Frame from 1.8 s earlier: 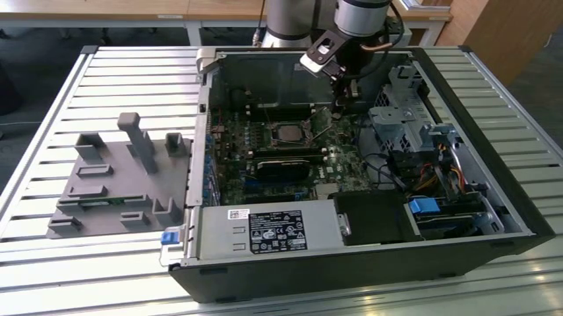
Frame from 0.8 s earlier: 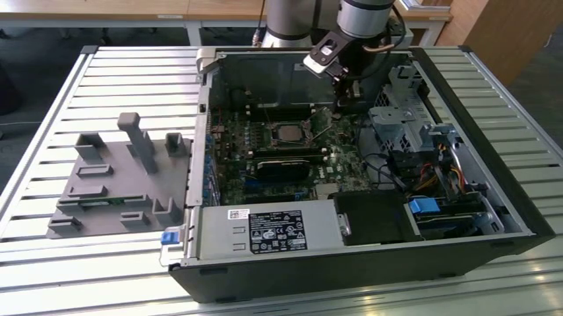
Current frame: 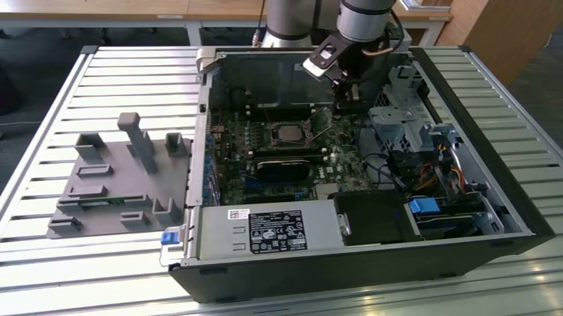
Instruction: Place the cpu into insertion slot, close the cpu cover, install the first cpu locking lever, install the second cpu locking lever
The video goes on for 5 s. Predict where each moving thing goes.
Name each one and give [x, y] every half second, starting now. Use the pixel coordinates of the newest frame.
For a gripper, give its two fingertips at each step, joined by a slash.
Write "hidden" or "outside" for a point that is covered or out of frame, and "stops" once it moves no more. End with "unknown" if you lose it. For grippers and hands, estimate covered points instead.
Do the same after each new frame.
metal CPU locking lever: [321, 133] [320, 131] [319, 130] [318, 129] [317, 128] [314, 127] [310, 126] [308, 126] [307, 126] stops
gripper: [336, 119]/[336, 119] [335, 120]/[335, 120] [334, 120]/[334, 120] [329, 121]/[329, 120] [324, 121]/[324, 121] [319, 121]/[319, 121] [313, 122]/[313, 121] [310, 122]/[310, 122] [307, 123]/[307, 123] [305, 125]/[305, 124] [300, 126]/[300, 126]

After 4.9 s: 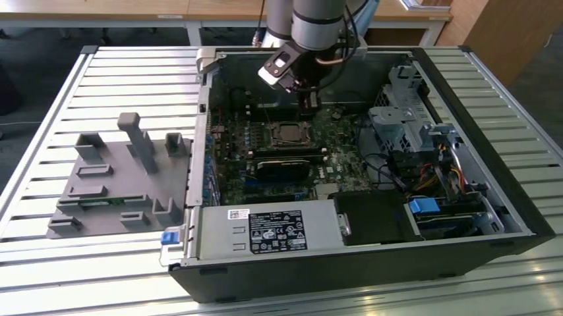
metal CPU locking lever: [304, 126] [302, 126] [299, 127] [296, 129] [293, 131] [292, 133] [291, 136] stops
gripper: [302, 126]/[302, 125] [298, 127]/[298, 126] [295, 128]/[295, 128] [289, 130]/[289, 130] [285, 132]/[285, 132] stops

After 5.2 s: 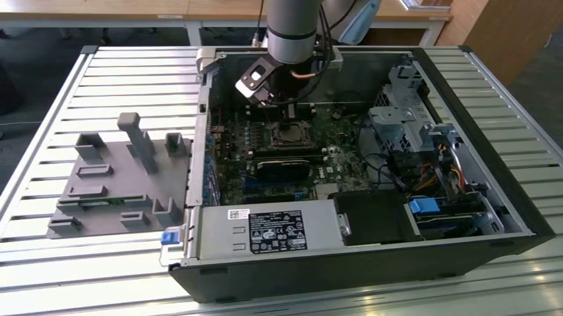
gripper: [284, 134]/[284, 134] [286, 135]/[286, 135] [287, 135]/[287, 135] [288, 135]/[288, 135] [289, 135]/[289, 135] [289, 135]/[289, 135] [289, 134]/[289, 134] [289, 133]/[289, 133] [289, 131]/[289, 131] [290, 126]/[290, 126] [290, 120]/[290, 120]

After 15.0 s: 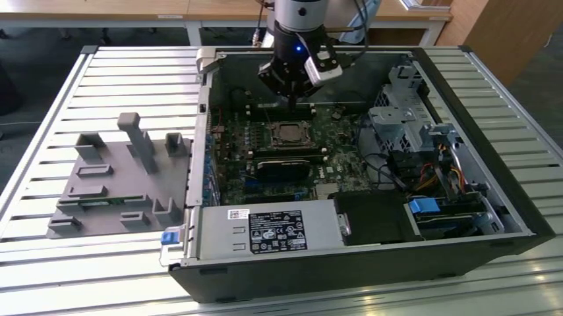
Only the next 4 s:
gripper: [290, 116]/[290, 116] [284, 116]/[284, 116] [277, 117]/[276, 117] [274, 118]/[274, 118] [265, 118]/[265, 118] [262, 118]/[262, 118] [261, 117]/[260, 117] stops

